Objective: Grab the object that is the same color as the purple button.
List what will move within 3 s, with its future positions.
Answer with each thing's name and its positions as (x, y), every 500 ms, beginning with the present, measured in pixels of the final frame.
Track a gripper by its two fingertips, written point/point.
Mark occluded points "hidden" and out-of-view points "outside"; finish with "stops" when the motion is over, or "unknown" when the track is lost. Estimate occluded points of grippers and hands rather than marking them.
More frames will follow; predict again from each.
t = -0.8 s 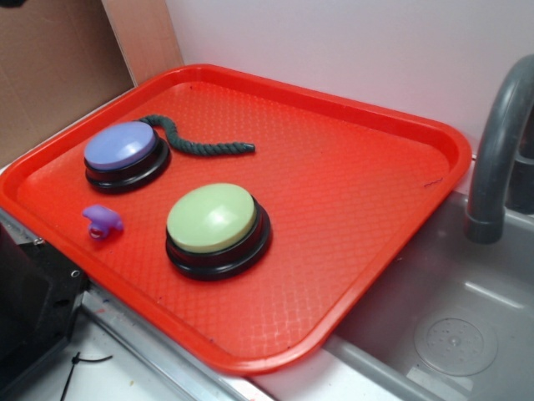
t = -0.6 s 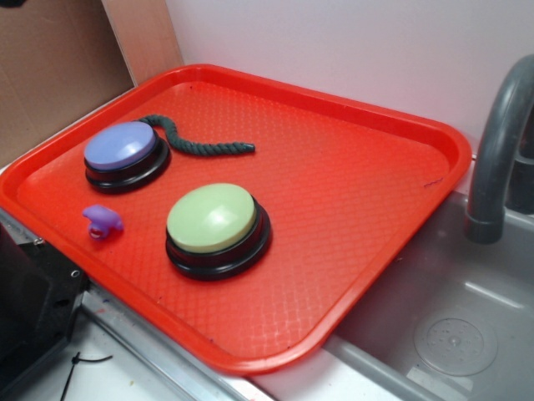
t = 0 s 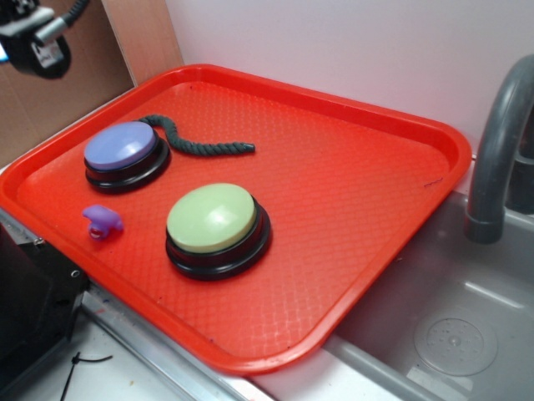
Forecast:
small purple rubber duck: (103, 221) (103, 221) (103, 221) (103, 221) (102, 221) (96, 199) (100, 131)
robot's right gripper: (10, 57)/(57, 66) (52, 118)/(99, 124) (79, 162)/(126, 172) (83, 209)/(129, 222) (88, 223)/(135, 240) (86, 228)/(123, 240) (97, 141)/(135, 145)

